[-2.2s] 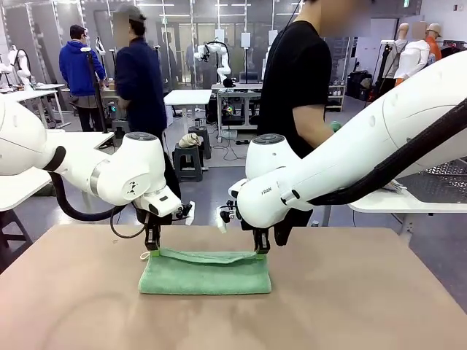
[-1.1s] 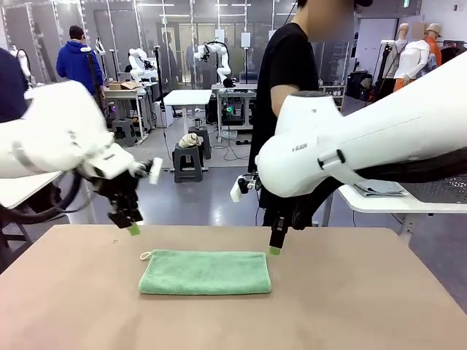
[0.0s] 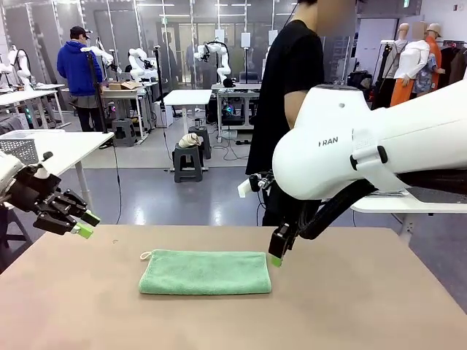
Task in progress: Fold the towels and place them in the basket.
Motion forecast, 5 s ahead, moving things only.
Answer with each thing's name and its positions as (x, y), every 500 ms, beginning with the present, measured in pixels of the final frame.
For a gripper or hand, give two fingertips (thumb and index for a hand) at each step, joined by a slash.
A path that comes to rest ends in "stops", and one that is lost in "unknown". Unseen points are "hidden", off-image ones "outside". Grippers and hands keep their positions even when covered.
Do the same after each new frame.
green towel: hidden hidden hidden hidden hidden (324, 118) (329, 121) (338, 125) (328, 140) (330, 147) (335, 149)
hand on the left: outside outside outside outside outside (341, 109)/(344, 113) (343, 101)/(347, 106) (346, 89)/(352, 96) (344, 111)/(344, 117) (350, 130)/(350, 137) (359, 127)/(361, 133)
hand on the right: outside outside outside outside outside (325, 96)/(331, 96) (331, 93)/(337, 93) (341, 88)/(349, 90) outside outside (334, 113)/(339, 115)
robot's left gripper: (91, 236)/(98, 225) (97, 236)/(104, 224) (102, 235)/(109, 224) (100, 235)/(108, 223) (92, 236)/(105, 216) stops
robot's right gripper: (286, 250)/(274, 264) (281, 261)/(256, 261) (282, 264)/(256, 260) (282, 264)/(256, 260) (289, 261)/(253, 255) (289, 262)/(252, 258) (282, 270)/(248, 265) (281, 268)/(249, 264) (276, 270)/(244, 267) (273, 275)/(244, 272) (272, 275)/(247, 273)

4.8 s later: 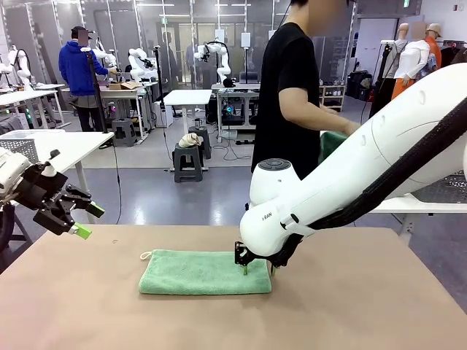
green towel with white loop: (206, 273) (206, 273) (206, 273) (207, 273) (223, 274) (238, 275) (254, 276) (249, 276) (236, 276) (230, 276) (226, 277)
green towel: (335, 149) hidden hidden (328, 153) (339, 157) hidden hidden hidden hidden hidden hidden
hand on the left: (359, 127)/(361, 133) outside outside (341, 141)/(341, 149) outside outside outside outside outside outside outside
robot's right gripper: (272, 274)/(245, 272) (271, 276)/(248, 274) (262, 276)/(254, 276) (259, 275)/(255, 274) (271, 275)/(270, 275) (304, 277)/(302, 277) (307, 264)/(305, 264) (288, 245)/(286, 245) (247, 248)/(246, 248) (216, 250)/(214, 250) (215, 260)/(213, 260)

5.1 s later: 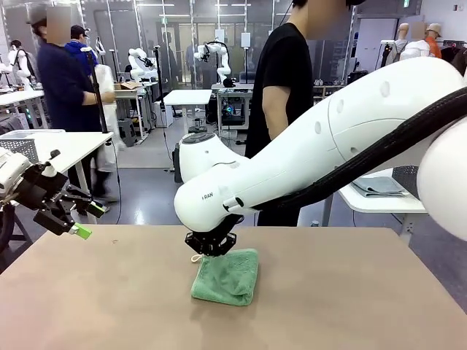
robot's right gripper: (215, 263)/(211, 263) (219, 264)/(199, 262) (224, 256)/(196, 252) (264, 267)/(235, 260) (271, 272)/(243, 264) (269, 272)/(242, 265) (269, 272)/(242, 265) (269, 272)/(242, 265) (269, 273)/(243, 265) (265, 276)/(240, 266) (259, 277)/(239, 269)

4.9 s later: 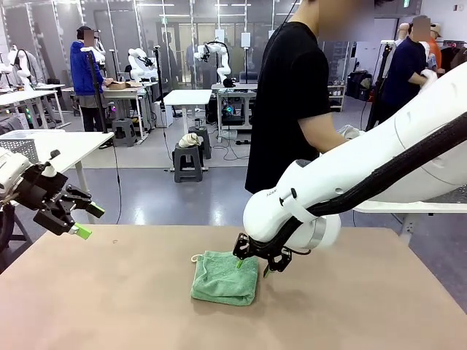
green towel with white loop: (225, 278) (225, 278) (225, 279) (226, 279) (226, 279) (251, 263) (292, 244) (323, 237) (344, 240) (353, 241) (353, 241)
light blue towel: (342, 135) (342, 135) (342, 135) (342, 135) (342, 135) (342, 135) (342, 135) (342, 135) (342, 135) (340, 132) (336, 127)
hand on the left: outside outside outside outside outside outside outside (292, 191)/(296, 195) (288, 181)/(293, 185) (290, 176)/(294, 180) (296, 174)/(300, 178)
hand on the right: outside outside outside outside outside outside outside outside (335, 133)/(342, 130) (335, 128)/(341, 125) (336, 120)/(340, 116)
robot's right gripper: (262, 276)/(239, 267) (250, 276)/(242, 273) (248, 277)/(244, 275) (249, 277)/(247, 276) (249, 277)/(246, 276) (267, 255)/(265, 255) (313, 241)/(311, 240) (346, 231)/(344, 230) (370, 239)/(367, 239) (379, 239)/(364, 236) (397, 216)/(375, 212)

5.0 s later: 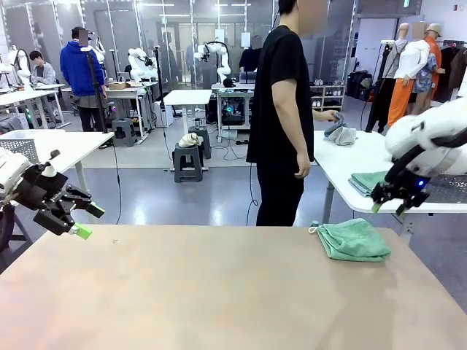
light blue towel: (336, 127) (330, 106) (325, 125) (320, 133) (318, 131) (315, 131) (291, 145) (252, 163) (238, 193) (229, 203) (215, 182)
hand on the left: (296, 174)/(300, 178) (312, 155)/(315, 157) (340, 98)/(342, 104) (331, 98)/(328, 105) (322, 108)/(319, 114) (310, 115)/(307, 123) (289, 124)/(285, 133) (244, 147)/(239, 156) (211, 167)/(208, 174) (185, 165)/(180, 172) (163, 130)/(153, 140)
hand on the right: (336, 120)/(340, 116) (330, 87)/(335, 83) (326, 94)/(332, 94) (325, 98)/(331, 98) (331, 97)/(337, 95) (331, 100)/(337, 97) (305, 110)/(312, 109) (263, 122)/(270, 126) (260, 157)/(266, 163) (266, 171)/(269, 178) (267, 144)/(270, 153)
robot's right gripper: (397, 216)/(375, 212) (425, 181)/(398, 174) (405, 178)/(374, 172) (390, 183)/(359, 182) (392, 182)/(361, 181) (392, 182)/(361, 181) (392, 182)/(361, 181) (394, 181)/(360, 180) stops

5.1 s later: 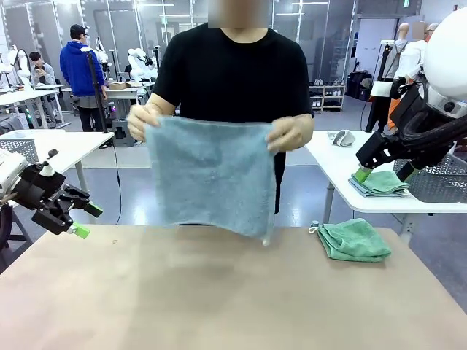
light blue towel: (212, 177) (209, 276) (208, 292) (209, 287) stops
hand on the left: (158, 122)/(147, 134) (159, 218)/(155, 226) (164, 232)/(163, 241) (170, 225)/(171, 237) (196, 213)/(198, 223) (234, 197)/(238, 204) (265, 184)/(269, 191) outside outside outside (328, 125)/(321, 133)
hand on the right: (268, 139)/(270, 148) (261, 230)/(267, 236) (263, 239)/(271, 246) (267, 228)/(276, 235) (269, 211)/(278, 219) (271, 191)/(278, 198) (278, 174)/(284, 182) outside (225, 161)/(228, 167) outside outside
robot's left gripper: (88, 236)/(101, 216) (88, 236)/(101, 216) (88, 236)/(101, 216) (88, 236)/(101, 216) (88, 236)/(101, 216) (89, 235)/(102, 215) (115, 224)/(126, 201) (131, 248)/(142, 221) (129, 277)/(141, 247) (126, 292)/(139, 260) (123, 296)/(136, 264)
robot's right gripper: (397, 180)/(360, 178) (397, 180)/(360, 178) (397, 180)/(360, 178) (397, 180)/(360, 178) (397, 180)/(360, 178) (393, 178)/(356, 177) (324, 165)/(299, 182) (278, 222)/(270, 257) (270, 249)/(272, 289) (267, 270)/(270, 308) (262, 271)/(263, 306)

